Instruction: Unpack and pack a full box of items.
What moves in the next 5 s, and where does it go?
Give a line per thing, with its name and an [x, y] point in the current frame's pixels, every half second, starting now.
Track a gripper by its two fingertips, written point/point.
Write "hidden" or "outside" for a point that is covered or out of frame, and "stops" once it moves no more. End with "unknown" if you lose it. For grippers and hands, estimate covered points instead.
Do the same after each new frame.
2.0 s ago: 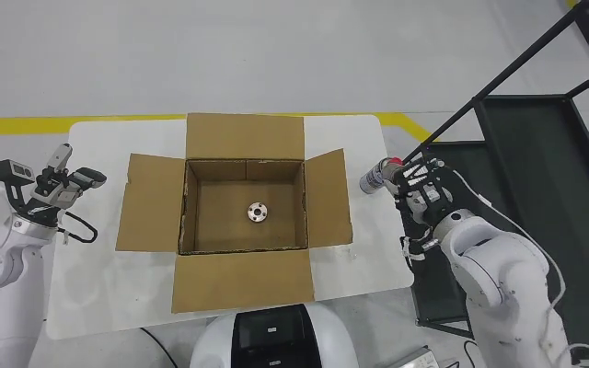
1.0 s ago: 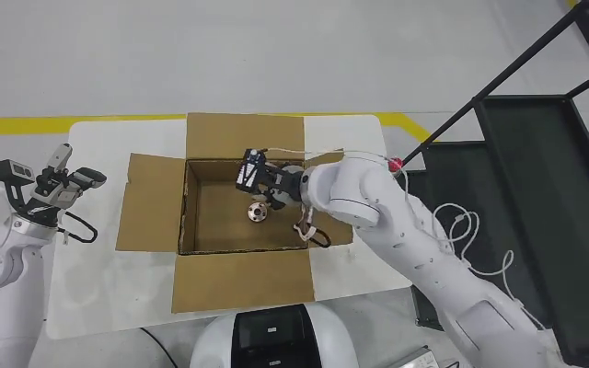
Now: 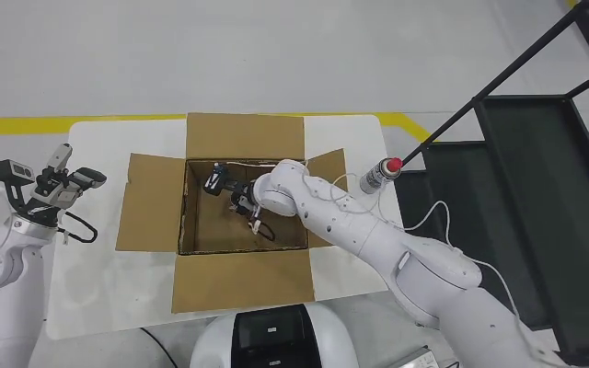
blue spray can with red cap: [379, 176] [379, 176] [379, 176] [379, 176] [379, 176] [379, 176] [379, 176] [379, 176] [379, 176] [380, 173] [397, 152]
robot's right gripper: [232, 208]/[240, 193] [232, 211]/[245, 187] [221, 209]/[245, 164] [279, 200]/[316, 149] [348, 173]/[395, 141] [375, 177]/[423, 160] [374, 179]/[420, 163] [371, 182]/[413, 169] [363, 180]/[403, 168] [364, 172]/[395, 163] [390, 152]/[409, 145]

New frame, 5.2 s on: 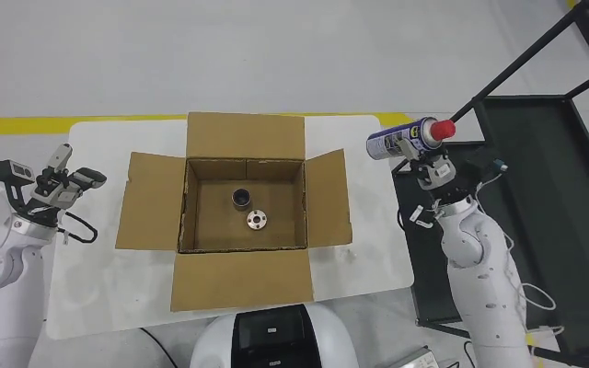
blue spray can with red cap: [408, 139] [318, 187] [315, 184] [286, 189] [225, 201] [215, 204] [209, 210] [203, 212] [200, 200] [200, 195] [200, 205]
robot's right gripper: [400, 137]/[421, 125] [317, 187]/[322, 166] [315, 180]/[318, 165] [280, 179]/[287, 169] [211, 194]/[229, 185] [199, 197]/[218, 190] [195, 203]/[215, 195] [174, 207]/[213, 190] [175, 202]/[213, 184] [173, 195]/[208, 171] [164, 206]/[195, 181]

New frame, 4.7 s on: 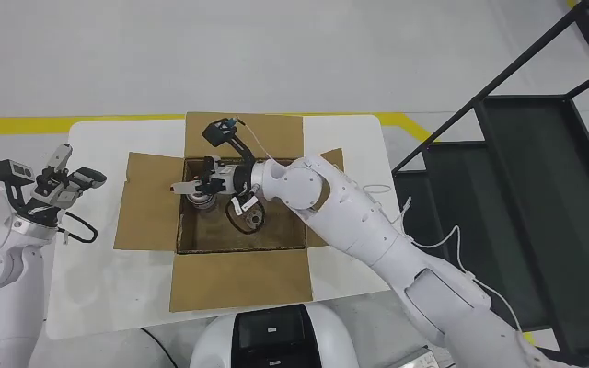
blue spray can with red cap: [201, 194] [200, 212] [206, 207] [213, 201] [215, 200] [214, 201] hidden hidden [224, 189] stops
robot's right gripper: [172, 191]/[206, 168] [163, 221]/[190, 191] [182, 243]/[201, 205] [213, 242]/[231, 206] [204, 235]/[228, 204] [186, 252]/[209, 220] [147, 231]/[176, 193] [163, 214]/[199, 189] [193, 198]/[229, 181] [202, 191]/[236, 177] [184, 182]/[219, 166]

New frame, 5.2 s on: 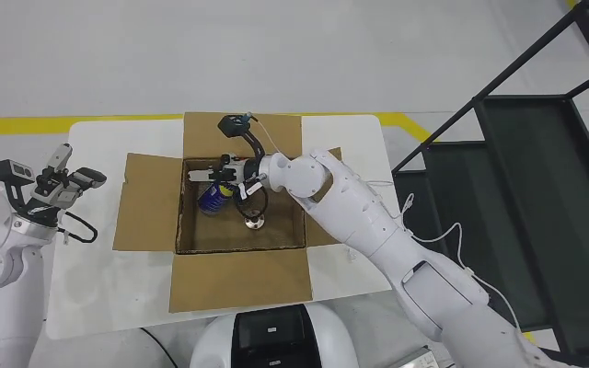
cardboard box: [239, 208] [239, 208] [239, 208] [239, 208] [239, 208] [240, 209] [240, 209] [240, 209] [240, 209] [240, 207] [241, 195]
robot's left gripper: [100, 167]/[64, 146] [100, 167]/[64, 146] [100, 168]/[64, 146] [92, 173]/[70, 153] [139, 172]/[117, 153] [162, 172]/[120, 152] [203, 175]/[184, 152] [191, 170]/[167, 149] [136, 153]/[83, 132] [120, 153]/[68, 132] [114, 153]/[64, 131]
robot's right gripper: [188, 177]/[224, 165] [201, 177]/[237, 169] [230, 186]/[240, 180] [291, 207]/[293, 194] [367, 183]/[363, 187] [325, 202]/[322, 203] [266, 215]/[280, 213] [269, 219]/[286, 213] [315, 252]/[329, 246] [288, 280]/[299, 274] [290, 258]/[280, 253]

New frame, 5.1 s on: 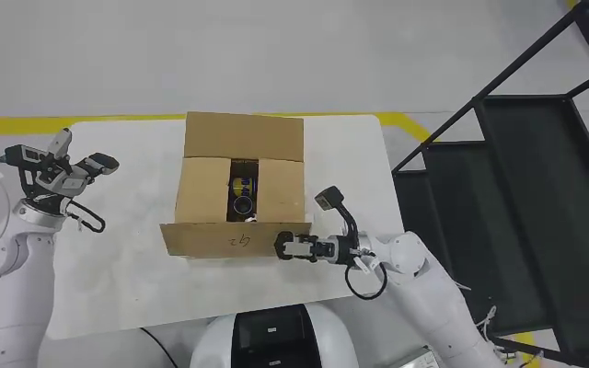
cardboard box: [241, 192] [241, 191] [241, 191] [241, 191] [242, 190] [241, 203] stops
robot's left gripper: [113, 153]/[63, 131] [138, 158]/[103, 136] [141, 159]/[108, 138] [172, 137]/[160, 122] [189, 121]/[178, 103] [189, 140]/[153, 117] [196, 184]/[174, 161] [197, 196]/[186, 176] [192, 196]/[187, 178] stops
robot's right gripper: [286, 249]/[276, 245] [263, 237]/[273, 228] [262, 233]/[275, 227] [265, 228]/[278, 224] [268, 231]/[280, 228] [269, 233]/[281, 229] [270, 224]/[288, 221] [273, 222]/[292, 219] [287, 210]/[296, 209] [302, 238]/[310, 244] [288, 240]/[304, 247]

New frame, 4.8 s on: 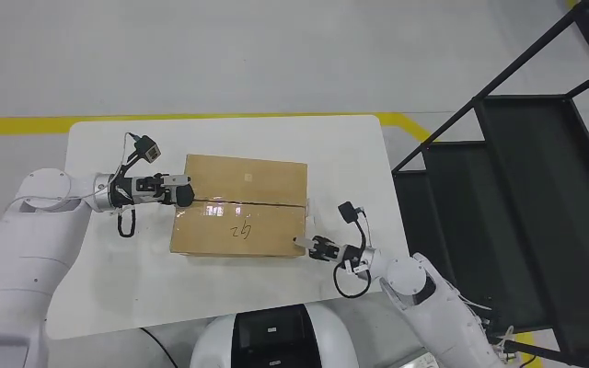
robot's right gripper: [294, 240]/[310, 246] [288, 225]/[303, 232] [300, 205]/[310, 209] [301, 198]/[310, 198] [293, 205]/[303, 195] [286, 207]/[296, 194] [265, 214]/[282, 203] [260, 201]/[277, 191] [259, 187]/[274, 182] [272, 187]/[288, 184] [264, 192]/[280, 187]

